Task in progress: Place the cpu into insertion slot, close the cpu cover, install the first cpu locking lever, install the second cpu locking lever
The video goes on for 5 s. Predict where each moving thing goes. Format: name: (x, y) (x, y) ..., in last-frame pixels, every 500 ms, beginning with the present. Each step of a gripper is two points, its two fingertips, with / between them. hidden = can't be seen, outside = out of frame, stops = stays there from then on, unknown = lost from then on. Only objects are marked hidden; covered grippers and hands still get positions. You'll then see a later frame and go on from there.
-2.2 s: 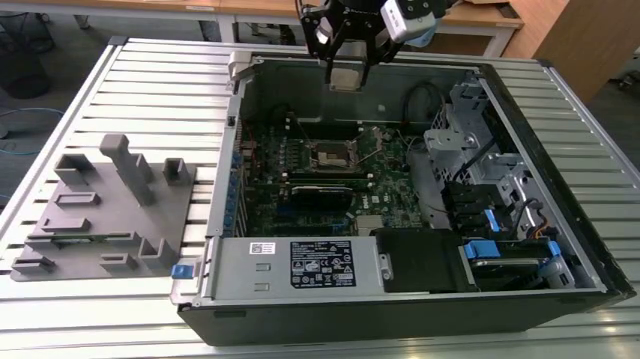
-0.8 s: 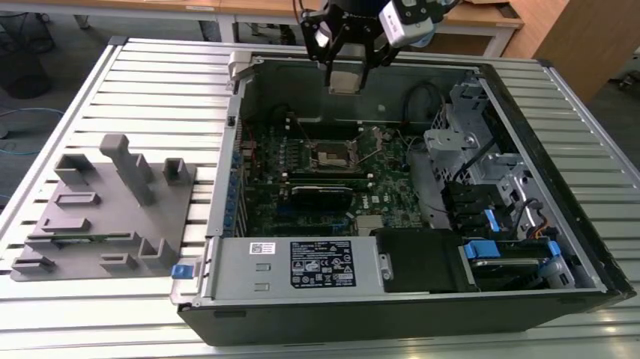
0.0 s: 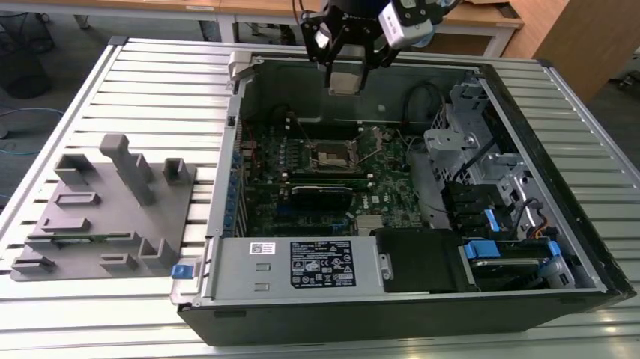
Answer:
silver CPU chip: (344, 84) (344, 85) (344, 86) (344, 87) (344, 88) (343, 91) (342, 96) (341, 101) (341, 105) (341, 109) (341, 111)
gripper: (357, 96)/(329, 95) (357, 97)/(328, 96) (357, 98)/(328, 97) (357, 98)/(328, 97) (357, 100)/(328, 99) (356, 104)/(328, 103) (355, 108)/(327, 107) (354, 113)/(327, 112) (354, 117)/(327, 116) (354, 120)/(327, 119) (355, 122)/(328, 122)

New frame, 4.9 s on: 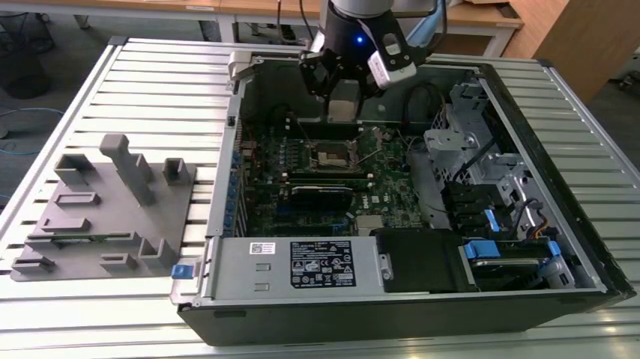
silver CPU chip: (341, 111) (341, 114) (341, 116) (341, 118) (340, 119) (340, 120) (340, 122) (339, 124) stops
gripper: (355, 122)/(328, 121) (354, 124)/(328, 124) (354, 126)/(327, 126) (353, 128)/(327, 128) (353, 128)/(327, 129) (353, 129)/(327, 130) (352, 133)/(326, 133) stops

